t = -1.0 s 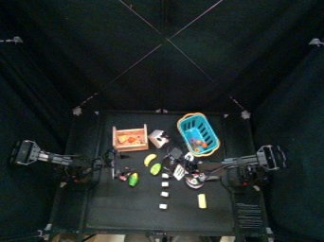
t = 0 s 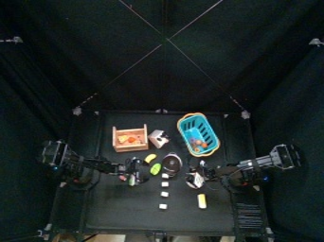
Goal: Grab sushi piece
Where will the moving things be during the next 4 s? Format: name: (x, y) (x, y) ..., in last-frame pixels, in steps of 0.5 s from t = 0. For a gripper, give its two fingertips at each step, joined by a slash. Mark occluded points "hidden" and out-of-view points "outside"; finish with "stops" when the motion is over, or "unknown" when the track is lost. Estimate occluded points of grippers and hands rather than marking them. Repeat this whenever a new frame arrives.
robot's left gripper: (152, 167)/(151, 179) (159, 169)/(159, 181) (161, 170)/(161, 181) (164, 172)/(163, 183) (165, 171)/(165, 182) (166, 171)/(166, 182) (166, 172)/(166, 181) (165, 175)/(164, 183) (164, 175)/(163, 183)

